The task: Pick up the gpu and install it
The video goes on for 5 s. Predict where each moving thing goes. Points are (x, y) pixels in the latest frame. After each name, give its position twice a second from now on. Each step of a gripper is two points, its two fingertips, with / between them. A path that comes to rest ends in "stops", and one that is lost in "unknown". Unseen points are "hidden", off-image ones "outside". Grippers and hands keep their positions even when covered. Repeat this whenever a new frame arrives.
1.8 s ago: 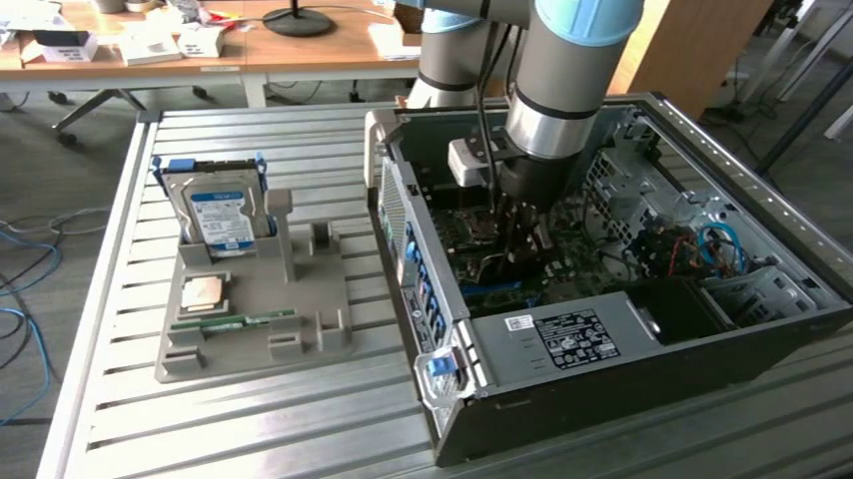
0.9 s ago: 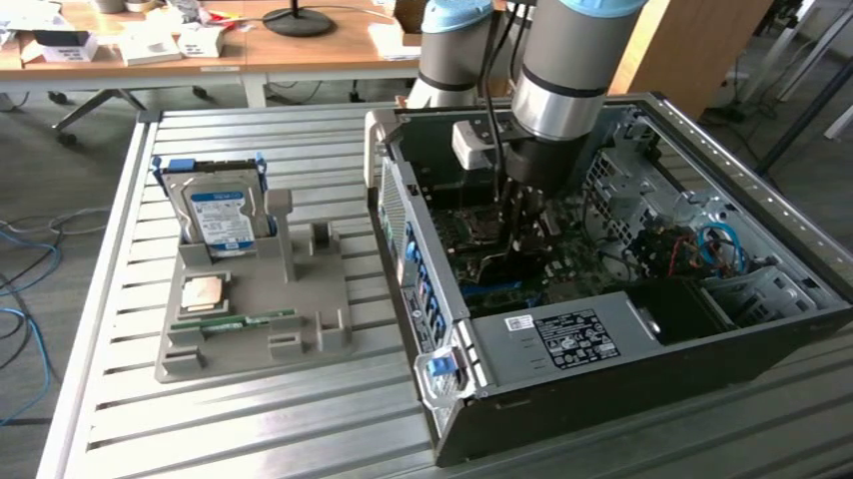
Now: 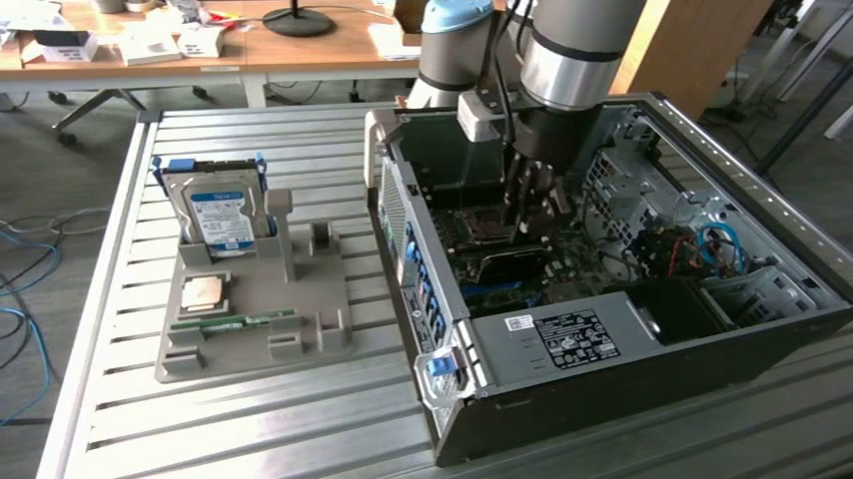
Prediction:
gripper: (513, 224)/(521, 239) (516, 215)/(525, 230) (519, 206)/(528, 221) (522, 197)/(531, 212) (524, 191)/(533, 206) (524, 191)/(533, 206) (524, 191)/(533, 206) (524, 191)/(533, 206) (527, 195)/(531, 202) stops

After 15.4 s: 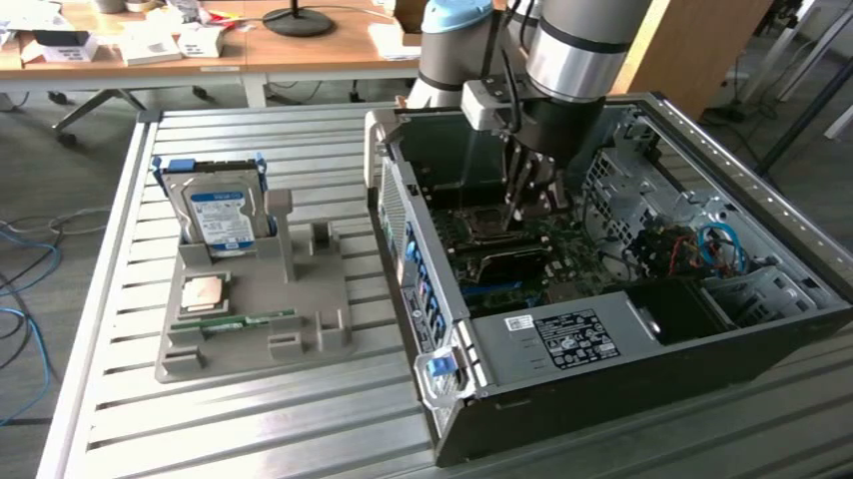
gripper: (514, 225)/(514, 226) (509, 225)/(509, 226) (508, 229)/(508, 229) (507, 230)/(508, 230) (506, 234)/(506, 235) (505, 237)/(505, 237) (505, 238)/(505, 239) stops

